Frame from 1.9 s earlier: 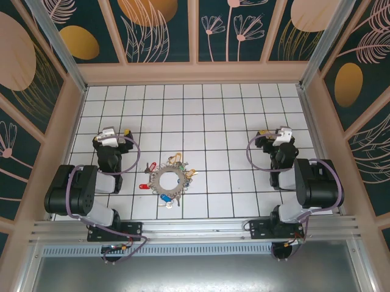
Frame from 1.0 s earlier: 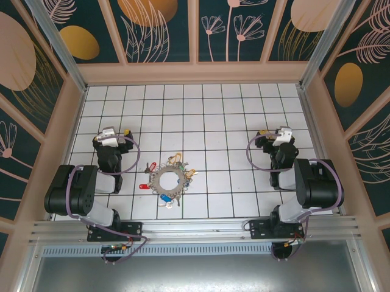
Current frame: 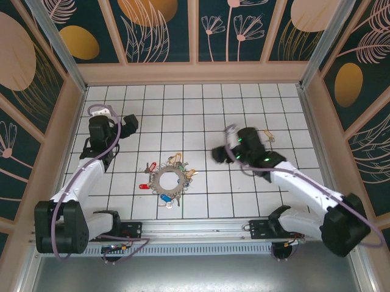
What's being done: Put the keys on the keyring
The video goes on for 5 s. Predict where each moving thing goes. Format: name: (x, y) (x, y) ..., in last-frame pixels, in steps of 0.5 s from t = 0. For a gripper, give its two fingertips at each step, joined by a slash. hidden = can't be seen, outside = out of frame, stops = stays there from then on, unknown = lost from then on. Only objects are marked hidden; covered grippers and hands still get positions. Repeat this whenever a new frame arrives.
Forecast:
metal keyring disc with keys: (169, 181) (169, 181) (170, 180) (179, 176) (188, 172) (194, 169) stops
robot's left gripper: (113, 125)/(132, 118) (112, 130)/(131, 122) (109, 131)/(128, 122) (108, 132)/(128, 123) (110, 132)/(129, 123) (118, 133)/(136, 125) (132, 142)/(147, 135) stops
robot's right gripper: (214, 150)/(228, 145) (167, 156)/(174, 150) (163, 161)/(172, 155) (174, 164)/(183, 157) (207, 158)/(217, 153) (195, 159)/(204, 152) (201, 138)/(208, 138) (198, 150)/(202, 149) (200, 152)/(204, 151) (200, 152)/(202, 152) (196, 152)/(200, 152)

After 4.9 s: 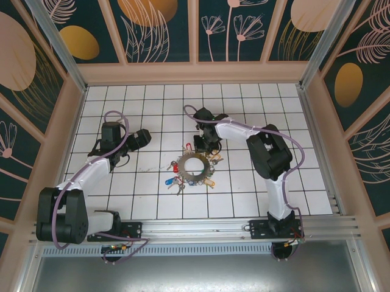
metal keyring disc with keys: (194, 167) (190, 167) (187, 166) (187, 167) (187, 170) (187, 174) (186, 175) (186, 175) (183, 162) (180, 153) (181, 159)
robot's left gripper: (131, 142)/(147, 135) (131, 142)/(148, 135) (136, 136)/(150, 130) (154, 140)/(165, 140) (172, 142)/(176, 150) (183, 150)/(184, 158) (184, 151)/(185, 156) (185, 155)/(185, 156) (185, 152)/(185, 152) (180, 144)/(180, 144) (179, 152)/(179, 152)
robot's right gripper: (199, 152)/(201, 152) (193, 150)/(193, 150) (192, 144)/(192, 144) (194, 148)/(194, 148) (193, 153)/(193, 153) (190, 154)/(190, 154) (187, 155)/(188, 155) (187, 156)/(187, 155) (189, 159)/(193, 152) (192, 156)/(195, 148) (184, 153)/(186, 146)

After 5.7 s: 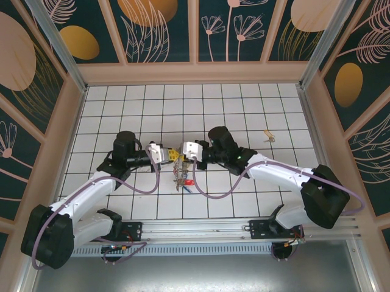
metal keyring disc with keys: (181, 168) (183, 169) (184, 170) (184, 170) (184, 170) (185, 168) (187, 165) (188, 163) stops
robot's left gripper: (178, 155)/(178, 156) (177, 153)/(178, 159) (179, 154)/(179, 159) (179, 153)/(179, 157) (181, 155)/(181, 156) (183, 155)/(183, 156) (185, 153)/(185, 153) (188, 149)/(188, 150) (189, 147)/(189, 147) (189, 145)/(189, 145) (189, 144)/(189, 152)
robot's right gripper: (181, 156)/(181, 156) (183, 156)/(183, 156) (184, 155)/(184, 155) (184, 156)/(184, 156) (185, 156)/(185, 156) (185, 156)/(185, 156) (191, 155)/(192, 150) (192, 153)/(194, 148) (190, 150)/(191, 147) (190, 147)/(190, 147) (192, 150)/(193, 150)

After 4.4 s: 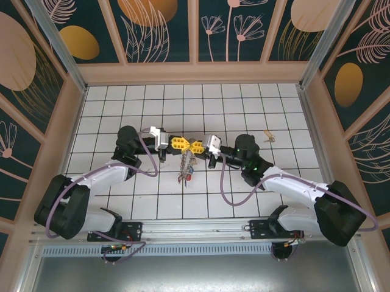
robot's left gripper: (190, 145)/(190, 146) (190, 142)/(190, 149) (187, 148)/(187, 154) (188, 149)/(188, 152) (188, 151)/(188, 152) (190, 149)/(190, 150) (190, 149)/(190, 150) (190, 148)/(190, 153) (189, 148)/(189, 156) (190, 148)/(190, 154) (190, 150)/(190, 152)

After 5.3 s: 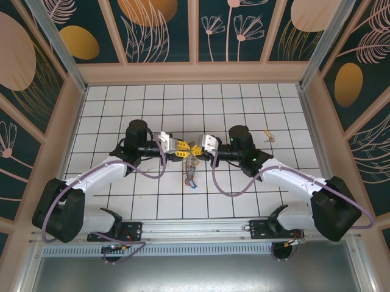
metal keyring disc with keys: (191, 164) (190, 165) (189, 166) (187, 166) (187, 167) (187, 168) (186, 169) (186, 169) (185, 171) (184, 172) (185, 174)
key with yellow tag: (269, 136) (269, 136) (269, 136) hidden (269, 136) (259, 139) (249, 141) (239, 144) (223, 146) (207, 148) (207, 148)
robot's left gripper: (190, 149)/(190, 154) (189, 151)/(189, 152) (187, 149)/(187, 150) (185, 152)/(185, 152) (184, 152)/(184, 153) (184, 152)/(184, 153) (184, 152)/(184, 153) (182, 155)/(182, 155) (181, 156)/(181, 157) (182, 158)/(182, 159) (183, 161)/(183, 162)
robot's right gripper: (192, 151)/(192, 151) (192, 151)/(192, 151) (202, 147)/(204, 141) (277, 114)/(283, 117) (276, 129)/(281, 133) (270, 134)/(275, 136) (269, 136)/(269, 136) (237, 140)/(237, 140) (209, 148)/(209, 148) (206, 138)/(211, 136) (195, 158)/(197, 150)

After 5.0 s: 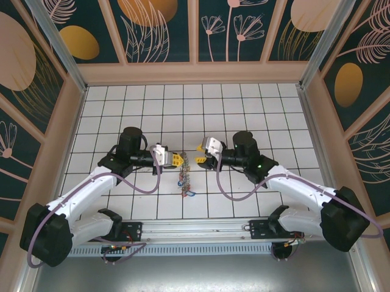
metal keyring disc with keys: (185, 174) (185, 174) (184, 174) (183, 174) (184, 173) (201, 163) (232, 145) (248, 136) (253, 136) stops
robot's left gripper: (183, 161)/(183, 162) (183, 162)/(183, 162) (183, 162)/(183, 162) (183, 161)/(183, 161) (183, 160)/(183, 160) (183, 147)/(184, 159) (190, 133)/(191, 143) (203, 133)/(203, 141) (206, 142)/(204, 149) (208, 148)/(206, 153) (202, 145)/(200, 150)
robot's right gripper: (195, 158)/(197, 150) (188, 164)/(188, 155) (184, 166)/(184, 160) (184, 165)/(184, 159) (184, 160)/(184, 160) (199, 154)/(199, 154) (244, 126)/(244, 126) (259, 123)/(259, 123) (260, 123)/(260, 123) stops

